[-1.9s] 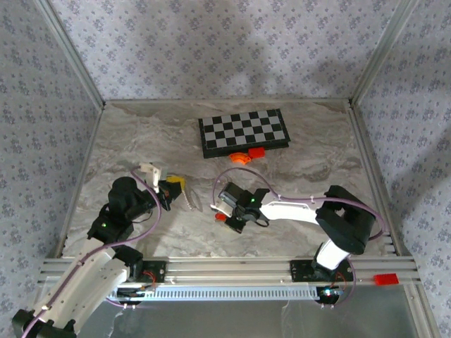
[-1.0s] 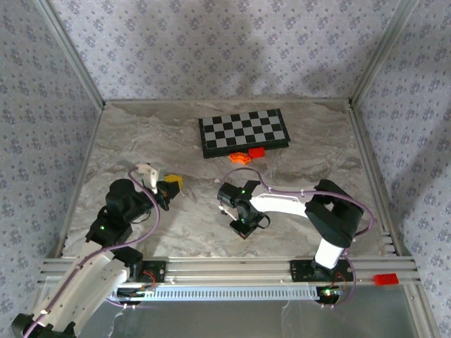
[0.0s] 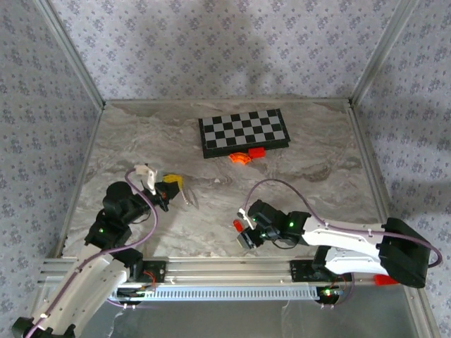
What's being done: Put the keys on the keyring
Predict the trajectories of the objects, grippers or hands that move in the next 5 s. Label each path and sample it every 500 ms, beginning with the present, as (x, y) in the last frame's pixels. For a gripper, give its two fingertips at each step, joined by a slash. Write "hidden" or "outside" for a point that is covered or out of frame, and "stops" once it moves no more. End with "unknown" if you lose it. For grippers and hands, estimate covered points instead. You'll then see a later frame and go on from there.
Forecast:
metal keyring holder with rings: (190, 197) (189, 196) (188, 195) (189, 196) (189, 196) (197, 202) (211, 218) (220, 220) (220, 224) stops
key with red tag: (238, 226) (238, 226) (238, 226) (237, 227) (238, 227) hidden hidden (229, 219) stops
robot's left gripper: (180, 178)/(180, 178) (181, 178)/(181, 178) (181, 178)/(181, 178) (181, 178)/(181, 178) (180, 178)/(180, 178) (189, 185)/(189, 185) (209, 208)/(209, 208) (216, 212)/(216, 212) stops
robot's right gripper: (240, 239)/(248, 232) (240, 234)/(247, 228) (241, 235)/(245, 231) (243, 233)/(244, 232) (244, 231)/(244, 231) (235, 219)/(235, 218) (232, 209)/(232, 209) (231, 214)/(231, 213) stops

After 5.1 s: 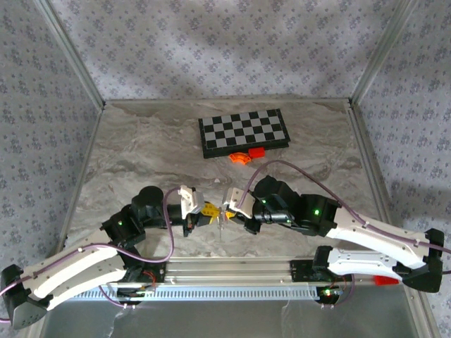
robot's right gripper: (228, 213)/(228, 213) (227, 214)/(228, 213) (227, 214)/(227, 214) (226, 214)/(226, 214) (226, 214)/(226, 214) (227, 213)/(227, 213) (228, 215)/(228, 215) (228, 216)/(228, 215) (230, 214)/(230, 214) (232, 215)/(233, 211) (237, 216)/(240, 204)

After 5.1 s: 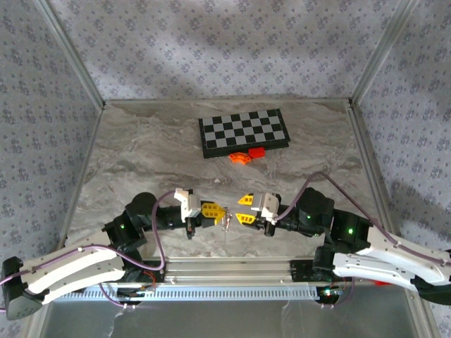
robot's left gripper: (224, 211)/(224, 211) (225, 212)/(225, 212) (225, 212)/(225, 212) (225, 212)/(225, 212) (224, 213)/(224, 213) (218, 204)/(220, 212) (221, 210)/(223, 217) (224, 215)/(224, 215) (221, 211)/(221, 211) (223, 210)/(223, 210) (221, 207)/(222, 210)
robot's right gripper: (236, 214)/(239, 203) (233, 216)/(234, 206) (228, 214)/(229, 207) (227, 214)/(228, 209) (228, 214)/(228, 214) (229, 214)/(230, 214) (229, 216)/(229, 216) (228, 217)/(228, 216) (225, 217)/(226, 207) (225, 213)/(226, 207) (225, 210)/(225, 210)

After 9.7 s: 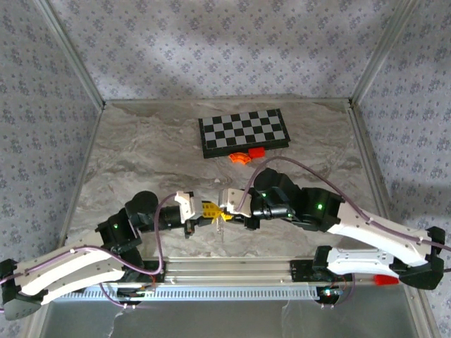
robot's right gripper: (222, 214)/(223, 209) (229, 210)/(229, 209) (227, 211)/(227, 210) (224, 212)/(224, 212) (223, 214)/(223, 208) (222, 211)/(222, 209) (222, 215)/(223, 208) (225, 213)/(226, 200) (220, 209)/(221, 205) stops

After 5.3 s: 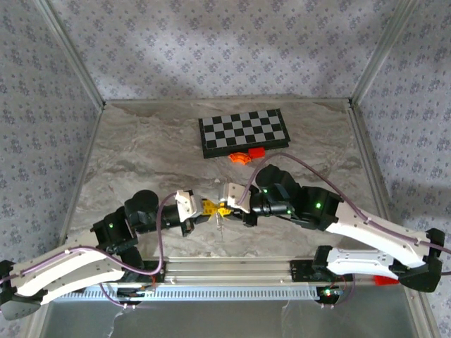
robot's right gripper: (220, 210)/(220, 206) (221, 210)/(221, 206) (223, 207)/(223, 207) (226, 208)/(226, 207) (223, 208)/(223, 207) (225, 214)/(225, 205) (229, 217)/(230, 205) (230, 218)/(230, 203) (226, 216)/(227, 201) stops

